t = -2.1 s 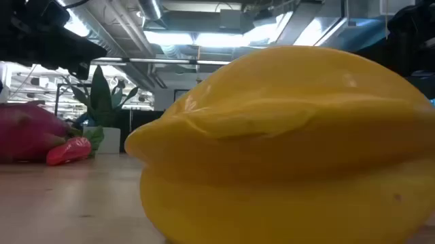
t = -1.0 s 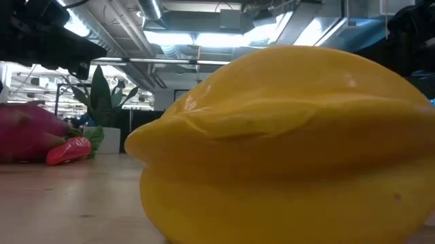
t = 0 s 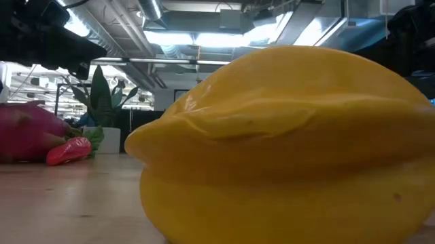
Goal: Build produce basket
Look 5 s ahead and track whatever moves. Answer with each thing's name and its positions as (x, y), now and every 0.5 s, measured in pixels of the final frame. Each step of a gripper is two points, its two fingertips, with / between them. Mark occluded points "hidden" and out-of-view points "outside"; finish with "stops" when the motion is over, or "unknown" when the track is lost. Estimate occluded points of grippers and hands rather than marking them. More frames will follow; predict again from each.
robot's left gripper: (105, 52)/(105, 52) (108, 20)/(108, 20) (114, 27)/(114, 27) (82, 55)/(82, 55) (86, 53)/(86, 53) (62, 65)/(68, 62) (72, 87)/(84, 87) (71, 107)/(83, 110) (62, 117)/(72, 123) (55, 121)/(64, 128) (59, 126)/(62, 129)
robot's right gripper: (352, 59)/(352, 59) (352, 59)/(352, 59) (353, 58)/(353, 58) (358, 30)/(358, 30) (337, 33)/(337, 33) (328, 26)/(328, 26) (325, 31)/(325, 31) stops

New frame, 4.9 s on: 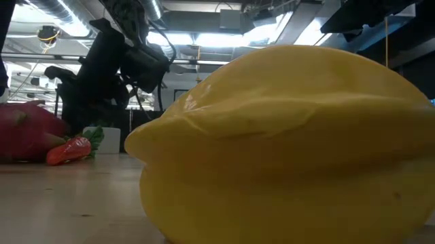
pink dragon fruit: (26, 133) (20, 130) (58, 117) (116, 58) (196, 46) (246, 49) (267, 52) (269, 54) (268, 57) (271, 58) (273, 68)
red pepper with green leaves: (73, 149) (78, 150) (94, 150) (64, 147) (67, 148) (82, 148) (80, 148) stops
robot's left gripper: (58, 125)/(63, 130) (55, 123)/(55, 123) (69, 83)/(69, 83) (139, 39)/(139, 39) (216, 13)/(216, 13) (262, 19)/(262, 19) (278, 24)/(278, 24) (279, 23)/(279, 23) (280, 23)/(280, 23) (276, 26)/(277, 25) (266, 34)/(272, 31)
robot's right gripper: (325, 31)/(325, 31) (325, 30)/(325, 30) (325, 30)/(325, 30) (320, 21)/(320, 21) (311, 14)/(311, 15) (298, 14)/(300, 21) (293, 25)/(297, 29) (285, 29)/(288, 34) (280, 36)/(281, 37) stops

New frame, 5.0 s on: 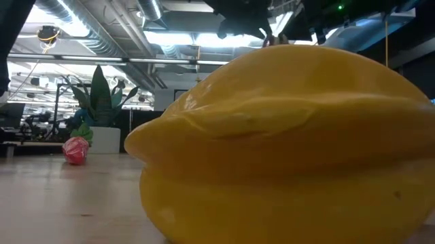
robot's left gripper: (266, 34)/(272, 31) (257, 16)/(263, 13) (244, 14)/(248, 11) (244, 14)/(249, 11) (243, 15)/(248, 12) (243, 16)/(248, 13) (243, 16)/(248, 13) (239, 21)/(244, 19) (228, 34)/(233, 32) stops
robot's right gripper: (281, 37)/(281, 37) (293, 39)/(293, 39) (328, 72)/(328, 72) (335, 100)/(335, 100) (338, 112)/(338, 112) (334, 111)/(339, 111) (336, 99)/(343, 99) (304, 61)/(307, 64) (310, 85)/(310, 87) (308, 116)/(310, 117) (308, 128)/(310, 130)

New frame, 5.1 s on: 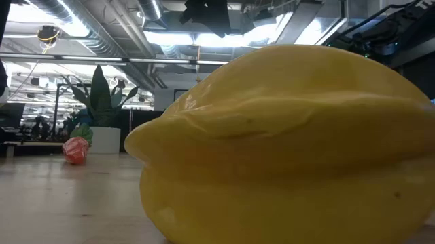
robot's right gripper: (308, 129)/(310, 130) (305, 124)/(305, 124) (301, 105)/(301, 106) (310, 107)/(312, 110) (311, 129)/(313, 132) (308, 130)/(308, 130) (286, 97)/(286, 97) (283, 83)/(283, 83) (281, 75)/(281, 75) (274, 94)/(274, 94) (277, 108)/(277, 108)

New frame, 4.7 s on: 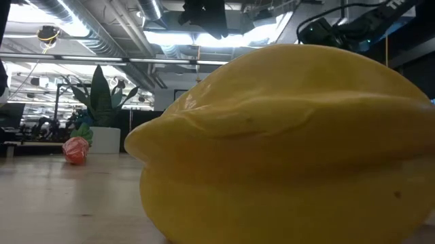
robot's left gripper: (224, 38)/(229, 36) (224, 39)/(228, 37) (224, 39)/(228, 37) (224, 39)/(228, 37) (224, 39)/(228, 37) (224, 39)/(228, 37) (224, 39)/(228, 37) (224, 39)/(228, 37) (224, 39)/(228, 37) (220, 42)/(225, 40) (141, 67)/(150, 66)
robot's right gripper: (274, 101)/(274, 101) (279, 113)/(279, 113) (280, 117)/(282, 118) (278, 111)/(281, 113) (282, 86)/(281, 87) (272, 100)/(272, 100) (266, 107)/(266, 106) (267, 109)/(268, 110) (268, 110)/(268, 110) (268, 91)/(268, 91) (280, 53)/(280, 53)

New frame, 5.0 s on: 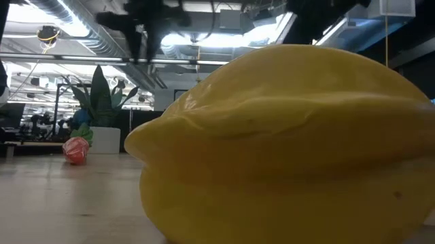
red pepper with green leaves: (77, 148) (77, 148) (77, 148) (79, 149) (83, 150) (86, 149) (119, 131) (170, 100) (243, 50) (266, 51) (268, 51)
robot's left gripper: (141, 67)/(150, 66) (87, 106)/(99, 109) (54, 118)/(71, 121) (56, 147)/(73, 147) (55, 154)/(72, 154) (57, 158)/(72, 159) (69, 157)/(70, 157) (152, 104)/(152, 104) (226, 57)/(226, 57) (249, 62)/(249, 62) (250, 63)/(250, 63)
robot's right gripper: (280, 53)/(280, 53) (282, 45)/(282, 45) (282, 45)/(282, 45) (282, 45)/(282, 45) (282, 45)/(282, 45) (282, 45)/(282, 45) (282, 45)/(282, 45) (288, 33)/(288, 33) (300, 32)/(300, 32) (303, 34)/(303, 34) (296, 22)/(297, 28)

